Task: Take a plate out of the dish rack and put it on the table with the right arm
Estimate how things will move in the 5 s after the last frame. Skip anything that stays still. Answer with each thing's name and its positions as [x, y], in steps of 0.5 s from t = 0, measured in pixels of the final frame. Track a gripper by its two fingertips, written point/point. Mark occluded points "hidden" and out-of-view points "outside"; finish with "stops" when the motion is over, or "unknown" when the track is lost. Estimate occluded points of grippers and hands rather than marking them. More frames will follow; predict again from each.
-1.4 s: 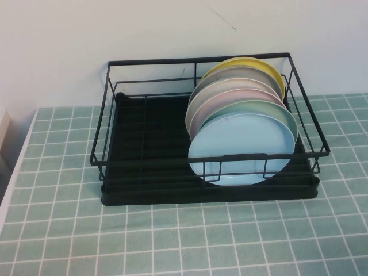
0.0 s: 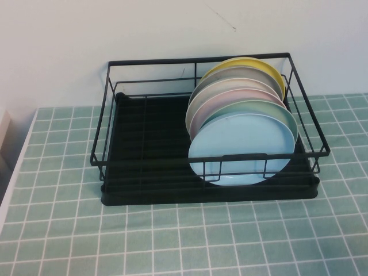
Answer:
light blue plate: [241, 150] [241, 150] [241, 150] [241, 150] [241, 150] [241, 149] [251, 133] [271, 101] [257, 183] [239, 253] [235, 260]
robot's right gripper: outside outside outside [352, 104]/[352, 104] [292, 125]/[294, 100] [260, 128]/[262, 104] [257, 124]/[258, 111] [292, 61]/[294, 56] outside [292, 245]/[295, 244] [280, 251]/[289, 250]

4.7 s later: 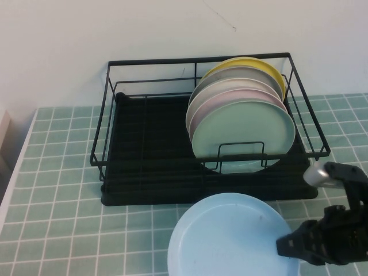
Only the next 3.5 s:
light blue plate: [233, 256] [235, 264] stops
robot's right gripper: [284, 246]/[287, 246] [276, 250]/[298, 247] [326, 189]/[330, 188] outside outside outside outside outside

